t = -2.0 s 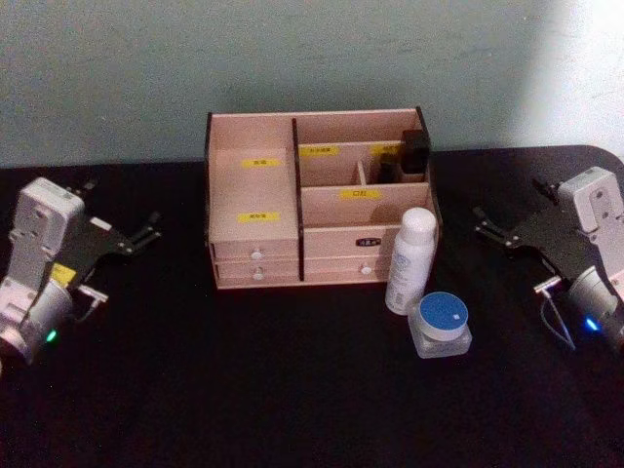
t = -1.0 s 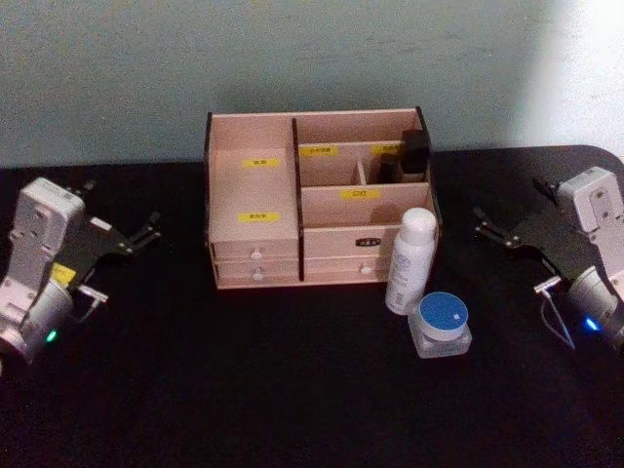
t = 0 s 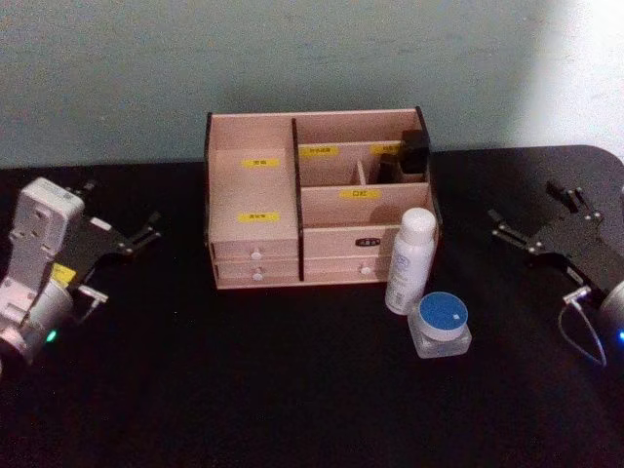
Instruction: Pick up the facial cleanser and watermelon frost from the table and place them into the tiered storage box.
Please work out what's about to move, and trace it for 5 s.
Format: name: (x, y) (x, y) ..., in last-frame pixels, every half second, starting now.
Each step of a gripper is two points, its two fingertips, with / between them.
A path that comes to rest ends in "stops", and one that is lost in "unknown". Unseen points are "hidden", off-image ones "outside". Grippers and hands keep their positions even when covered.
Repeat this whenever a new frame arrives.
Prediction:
robot's right gripper: (494, 213)/(552, 183) (469, 251)/(524, 216) (442, 278)/(493, 239) (420, 286)/(467, 245) (408, 281)/(453, 241) (399, 272)/(443, 233) (393, 268)/(437, 230) (386, 267)/(429, 229) stops

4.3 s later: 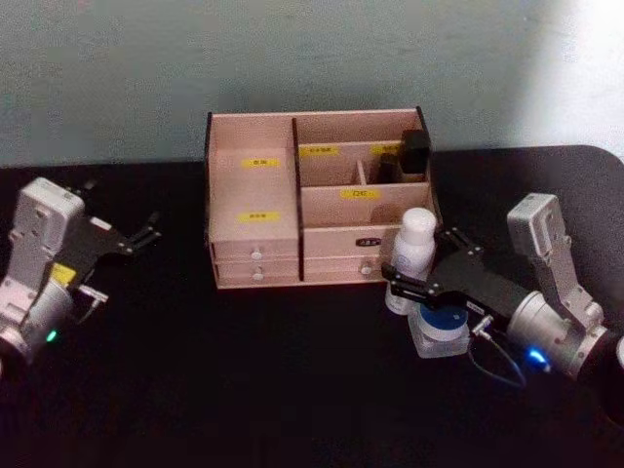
white spray bottle: (410, 261) (411, 261) (411, 261) (411, 260) (411, 260) (409, 247) (405, 224) (399, 192) (393, 167) (385, 149) (377, 134)
robot's right gripper: (387, 265)/(429, 228) (386, 264)/(429, 227) (388, 262)/(426, 229) (394, 256)/(419, 234) (394, 256)/(419, 234) (392, 242)/(417, 221) (387, 219)/(413, 196) (382, 187)/(407, 164) (374, 159)/(401, 137) (368, 140)/(395, 119) (362, 125)/(389, 105)

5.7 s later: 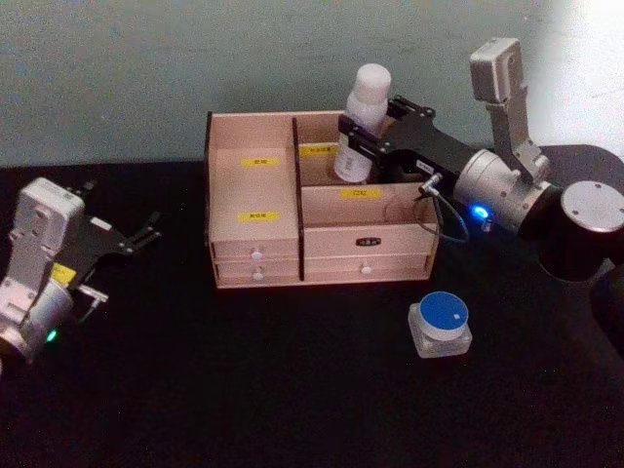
white spray bottle: (363, 123) (355, 120) (349, 122) (344, 123) (340, 123) (335, 124) (336, 129) (336, 135) (336, 140) (338, 141) (340, 144)
robot's right gripper: (345, 117)/(371, 97) (337, 114)/(363, 95) (331, 117)/(356, 98) (327, 118)/(351, 98) (323, 116)/(347, 96) (318, 117)/(342, 98) (316, 123)/(340, 104) (315, 131)/(339, 112) (320, 135)/(343, 117) (322, 135)/(346, 117) (321, 136)/(348, 116)

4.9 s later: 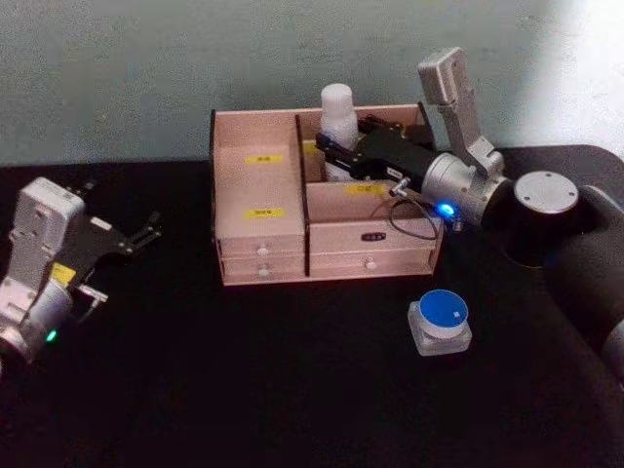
white spray bottle: (339, 141) (344, 156) stops
robot's right gripper: (322, 135)/(346, 117) (315, 141)/(355, 111) (317, 139)/(357, 109) (339, 118)/(384, 86) (389, 151)/(435, 114) (432, 216)/(475, 174) (447, 271)/(487, 229) (439, 303)/(477, 261) (436, 321)/(471, 278) (436, 329)/(471, 285) (435, 333)/(469, 289)

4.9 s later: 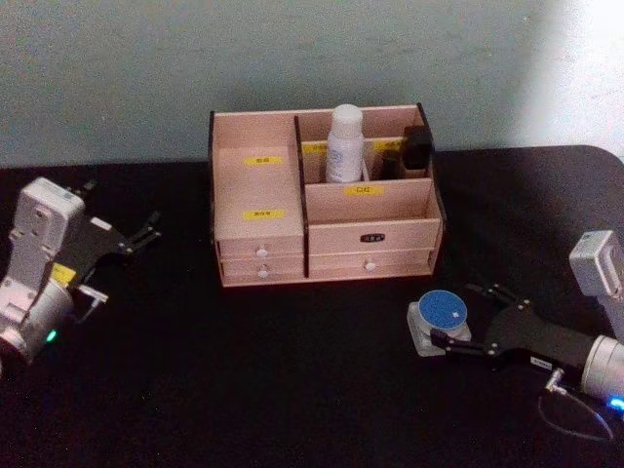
clear jar with blue lid: (439, 324) (439, 324) (439, 324) (439, 324) (439, 324) (439, 324) (439, 323) (438, 322) (438, 322) (438, 316) (434, 311)
robot's right gripper: (435, 331)/(469, 288) (433, 336)/(467, 293) (433, 335)/(467, 294) (434, 334)/(468, 294) (433, 336)/(466, 295) (433, 335)/(467, 295) (434, 332)/(464, 297) (437, 328)/(460, 300) (437, 328)/(460, 300) (437, 323)/(460, 294) (436, 318)/(458, 288)

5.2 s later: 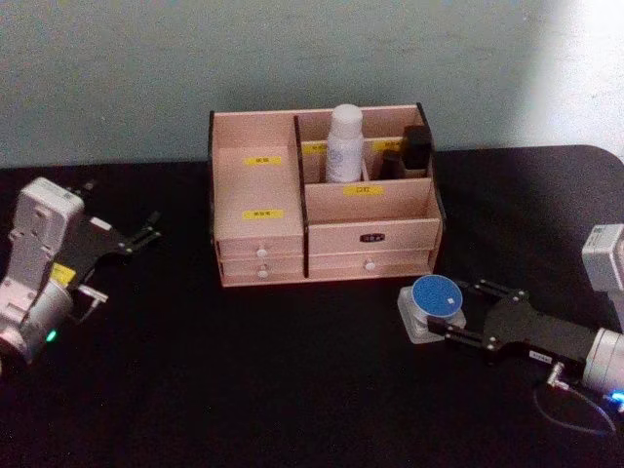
clear jar with blue lid: (431, 309) (409, 299) (382, 288) (357, 276) (327, 259) (298, 238) (287, 221) (276, 205) (270, 195) (270, 191) (269, 190)
robot's right gripper: (433, 317)/(455, 285) (412, 308)/(433, 275) (385, 297)/(404, 261) (359, 285)/(378, 249) (329, 268)/(347, 231) (301, 247)/(320, 212) (286, 227)/(305, 194) (274, 210)/(294, 179) (267, 198)/(288, 169) stops

